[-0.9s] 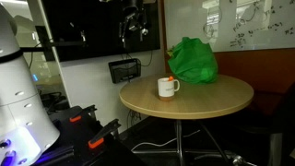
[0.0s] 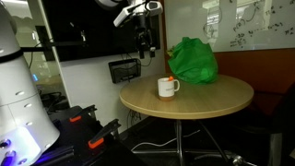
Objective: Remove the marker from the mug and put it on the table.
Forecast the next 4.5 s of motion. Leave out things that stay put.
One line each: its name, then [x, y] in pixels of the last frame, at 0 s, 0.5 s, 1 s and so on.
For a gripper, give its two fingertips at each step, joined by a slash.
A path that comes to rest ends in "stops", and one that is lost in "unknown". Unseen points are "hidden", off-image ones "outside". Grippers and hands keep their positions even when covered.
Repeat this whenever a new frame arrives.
orange marker: [167, 87] [167, 87] [167, 87] [167, 86] [167, 78] [167, 71] [152, 74] [137, 81] [139, 89] [143, 91]
gripper: [153, 58]/[143, 59] [164, 76]/[158, 74] [169, 80]/[167, 79] [170, 83]/[167, 82] [170, 84]/[169, 83] [171, 70]/[170, 70] [154, 64]/[153, 64] [140, 80]/[139, 79] [141, 86]/[140, 85] [146, 78]/[142, 75]

